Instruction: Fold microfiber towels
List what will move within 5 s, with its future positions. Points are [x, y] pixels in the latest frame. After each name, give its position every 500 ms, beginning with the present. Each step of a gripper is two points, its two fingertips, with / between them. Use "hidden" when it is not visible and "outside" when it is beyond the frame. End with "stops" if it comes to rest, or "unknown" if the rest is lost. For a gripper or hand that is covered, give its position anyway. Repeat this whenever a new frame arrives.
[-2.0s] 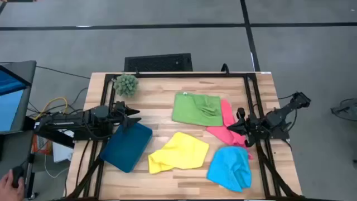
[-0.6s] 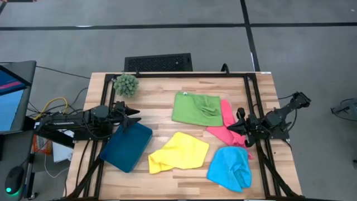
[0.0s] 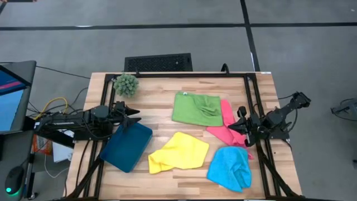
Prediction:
robot's left gripper: [140, 112]/[142, 119] [140, 110]/[142, 116] [134, 100]/[138, 103] [129, 93]/[133, 94] [139, 91]/[138, 91] [166, 92]/[170, 98] [173, 94]/[175, 99] [172, 93]/[175, 98] [175, 93]/[177, 99] [174, 92]/[177, 97] [173, 88]/[177, 93]
robot's right gripper: [228, 127]/[228, 126] [231, 124]/[230, 123] [229, 117]/[229, 116] [232, 100]/[232, 99] [236, 87]/[237, 86] [216, 104]/[220, 99] [214, 113]/[216, 107] [212, 112]/[213, 106] stops

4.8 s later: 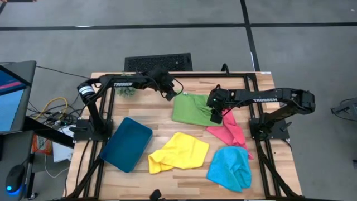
robot's left gripper: [173, 89]/[177, 94] [173, 87]/[177, 92] [173, 89]/[177, 94] [175, 91]/[179, 96] [175, 91]/[178, 96] [175, 92]/[176, 94] [178, 96]/[178, 96] [175, 90]/[175, 91] [173, 95]/[178, 100] stops
robot's right gripper: [211, 111]/[212, 106] [211, 111]/[212, 106] [211, 111]/[212, 106] [210, 110]/[211, 105] [209, 110]/[210, 105] [209, 109]/[210, 105] [207, 107]/[209, 103] [209, 104]/[211, 100] stops

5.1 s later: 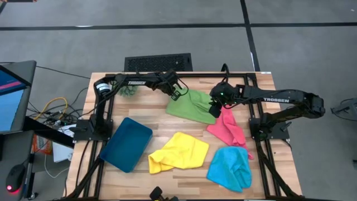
robot's left gripper: [173, 91]/[173, 91] [171, 93]/[171, 93] [170, 100]/[170, 100] stops
robot's right gripper: [209, 103]/[212, 99] [208, 104]/[210, 100] [203, 111]/[206, 105] [204, 113]/[205, 105] [205, 114]/[206, 107] [204, 110]/[205, 105] [204, 113]/[204, 107] [203, 110]/[203, 108] [201, 107]/[201, 106] [203, 98]/[204, 97] [211, 84]/[211, 83]

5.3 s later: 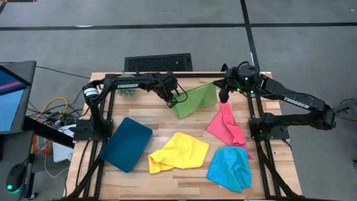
green microfiber towel: [194, 99] [192, 100] [189, 102] [187, 103] [186, 103] [186, 104] [187, 108] [189, 112] [191, 116] [193, 119] [193, 120]
robot's left gripper: [172, 98]/[172, 98] [171, 92]/[171, 93] [173, 87]/[176, 93] [188, 92]/[188, 99] [194, 94]/[194, 101] [193, 99]/[192, 106] [194, 100]/[192, 107] [191, 110]/[189, 116] [191, 110]/[190, 116] [194, 109]/[194, 115] [193, 111]/[193, 118]
robot's right gripper: [213, 83]/[214, 82] [212, 87]/[212, 87] [211, 89]/[212, 89] [212, 94]/[212, 93] [210, 100]/[210, 99] [209, 106]/[209, 105] [209, 115]/[209, 114] [210, 124]/[210, 123] [212, 139]/[212, 138] [208, 149]/[208, 148] [208, 150]/[208, 149]

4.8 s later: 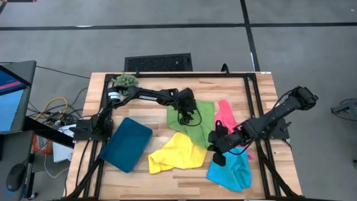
green microfiber towel: [193, 120] [193, 120] [193, 120] [193, 120] [193, 117] [192, 102] [191, 87] [190, 82] [190, 79] [189, 79] [188, 93]
robot's left gripper: [193, 113]/[193, 119] [194, 116]/[193, 122] [196, 115]/[196, 120] [194, 117]/[194, 118] [194, 111]/[194, 111] [180, 92]/[180, 92] [161, 66]/[161, 66] [157, 40]/[157, 40] [154, 39]/[154, 39] [158, 77]/[158, 77] [158, 105]/[158, 105]
robot's right gripper: [208, 150]/[208, 149] [208, 150]/[208, 149] [208, 150]/[208, 149] [208, 150]/[208, 149] [207, 149]/[208, 148] [210, 118]/[210, 118] [217, 83]/[217, 82] [217, 46]/[218, 46] [218, 43]/[218, 43] [214, 83]/[215, 83] [212, 108]/[212, 108]

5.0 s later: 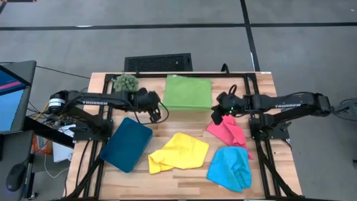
robot's left gripper: [158, 105]/[158, 105] [158, 98]/[158, 98] [160, 89]/[160, 89] [160, 86]/[160, 86] [159, 84]/[159, 84] [160, 85]/[160, 85] [160, 86]/[160, 86] [162, 86]/[162, 86] [162, 85]/[162, 85] [164, 89]/[164, 89] [161, 84]/[161, 84]
robot's right gripper: [212, 108]/[212, 108] [213, 102]/[214, 102] [213, 94]/[213, 93] [211, 94]/[212, 93] [211, 97]/[211, 97] [210, 103]/[211, 103] [213, 103]/[213, 103] [212, 105]/[213, 105] [213, 107]/[214, 106] [213, 113]/[214, 113] [214, 103]/[215, 103]

